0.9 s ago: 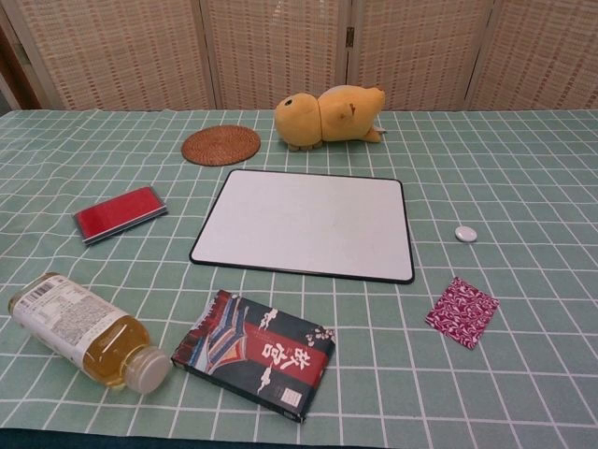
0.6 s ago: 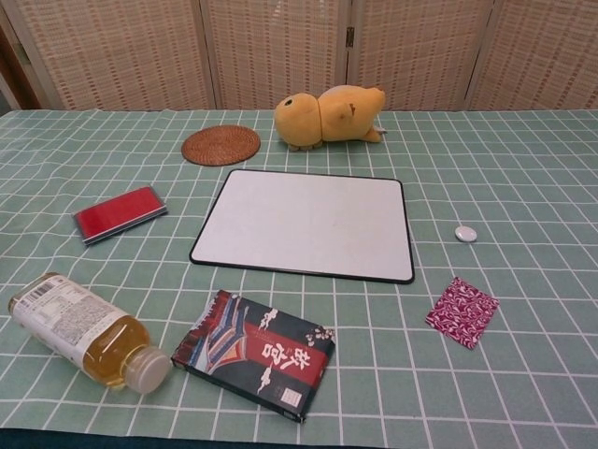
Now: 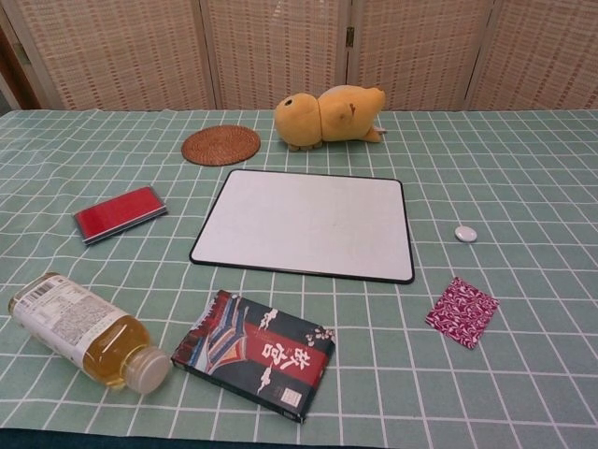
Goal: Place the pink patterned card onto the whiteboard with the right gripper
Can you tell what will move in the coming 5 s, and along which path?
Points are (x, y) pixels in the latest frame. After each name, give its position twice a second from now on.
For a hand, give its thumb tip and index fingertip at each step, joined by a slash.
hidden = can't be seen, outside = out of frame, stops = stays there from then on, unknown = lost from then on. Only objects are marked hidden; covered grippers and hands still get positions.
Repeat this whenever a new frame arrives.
pink patterned card: (462, 312) (462, 312) (462, 312) (462, 312) (462, 312) (462, 312) (462, 312) (464, 314) (453, 283) (404, 241) (361, 226)
right robot hand: outside (556, 272)/(512, 237) (520, 321)/(472, 287) (503, 324)/(449, 287) (493, 331)/(429, 289) (491, 333)/(429, 290) (488, 333)/(435, 295) (486, 331)/(439, 297) (473, 297)/(436, 266) (421, 253)/(391, 226) (386, 226)/(351, 196)

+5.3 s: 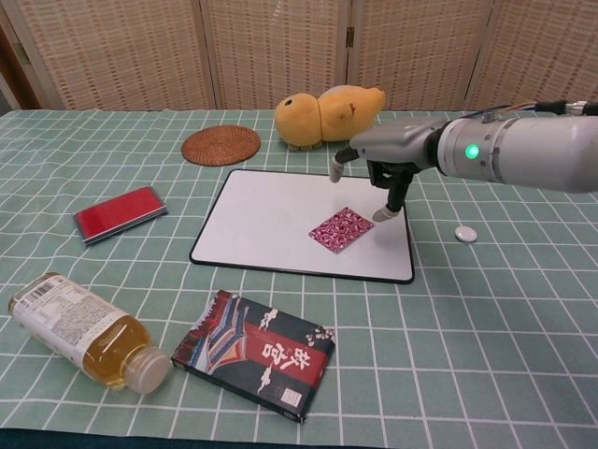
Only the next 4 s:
round white magnet: (465, 234) (465, 234) (465, 234) (465, 234) (462, 231) (421, 205) (372, 211) (352, 224) (351, 227)
right robot hand: (375, 218)/(334, 181) (461, 230)/(436, 202) (482, 242)/(457, 221) (474, 244)/(454, 227) (468, 240)/(452, 224) (425, 213)/(412, 199) (377, 220)/(363, 204) (358, 224)/(336, 204) (409, 187)/(383, 162)

